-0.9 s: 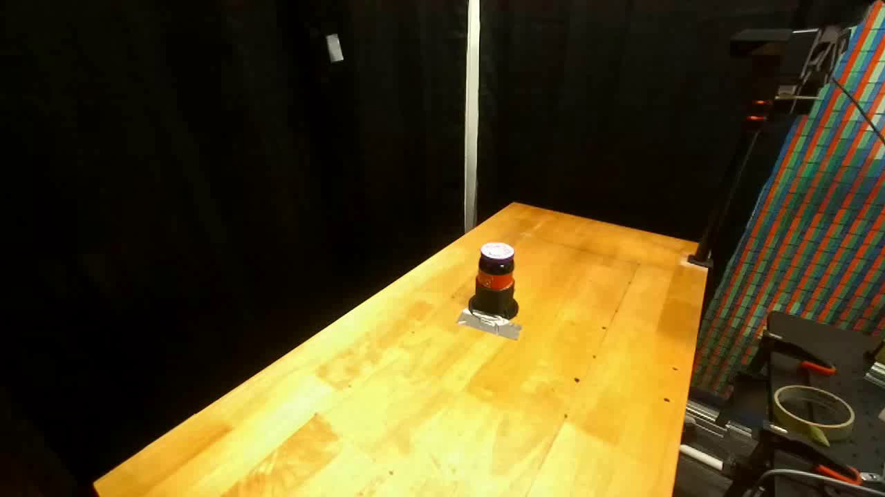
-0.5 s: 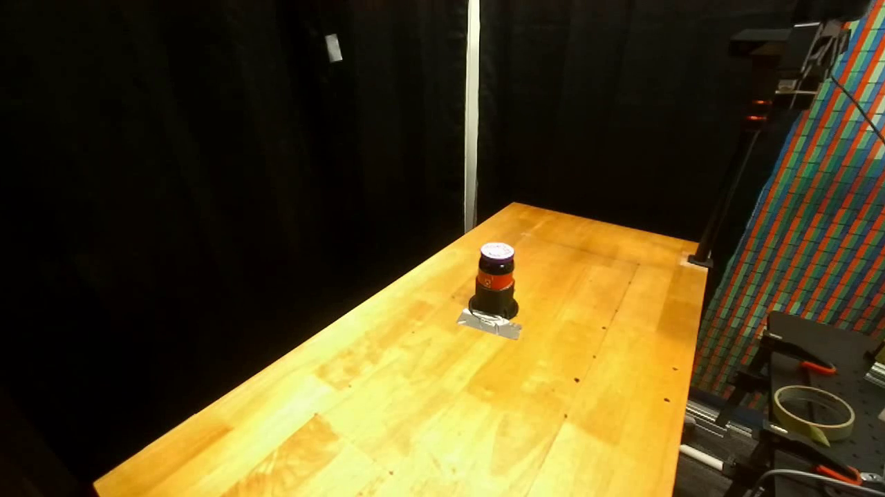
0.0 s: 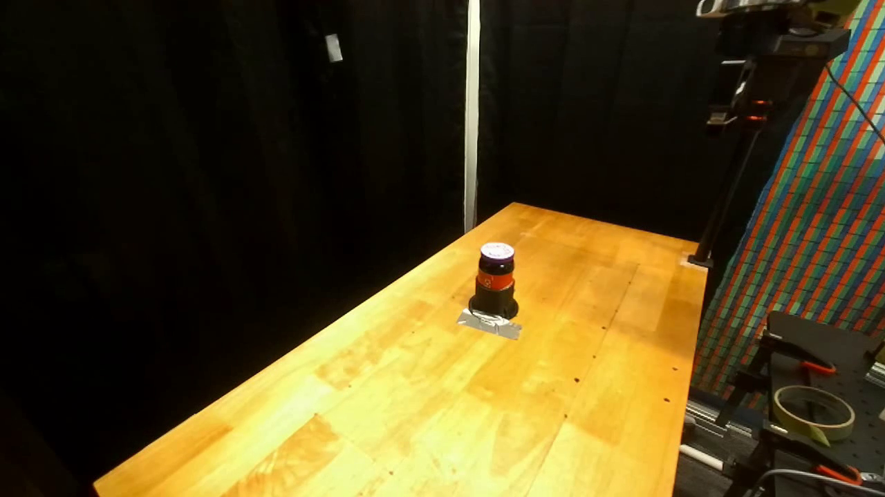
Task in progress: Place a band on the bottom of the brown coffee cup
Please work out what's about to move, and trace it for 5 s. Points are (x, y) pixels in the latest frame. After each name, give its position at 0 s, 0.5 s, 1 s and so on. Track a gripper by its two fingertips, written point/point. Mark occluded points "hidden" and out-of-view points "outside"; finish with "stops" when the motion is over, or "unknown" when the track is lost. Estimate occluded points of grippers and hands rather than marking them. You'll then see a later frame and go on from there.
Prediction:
thin rubber band: (723, 120) (611, 161) (538, 202) (491, 224) (479, 233) (484, 240) (489, 247) (491, 249) (492, 250) (498, 257) (503, 261)
gripper: (725, 130)/(715, 137) (611, 171)/(607, 182) (537, 208)/(528, 219) (497, 227)/(482, 238) (487, 237)/(471, 248) (489, 246)/(474, 258) (501, 254)/(488, 268) (507, 254)/(496, 270) (506, 252)/(495, 270) (510, 256)/(500, 274) (518, 258)/(510, 277)

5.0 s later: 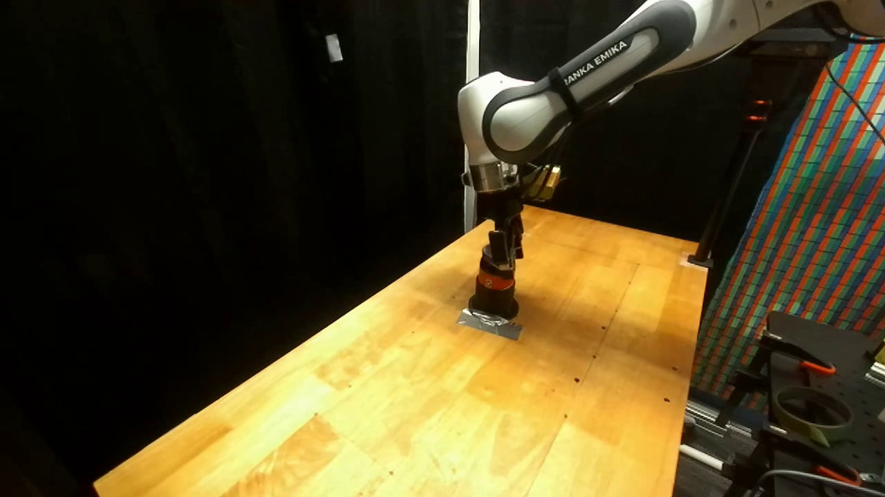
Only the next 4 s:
gripper: (518, 258)/(510, 277) (527, 269)/(520, 290) (538, 282)/(536, 292) (548, 282)/(547, 287) (545, 264)/(545, 269) (542, 277)/(542, 282) (546, 275)/(545, 279) (527, 246)/(526, 250) (540, 247)/(539, 251)

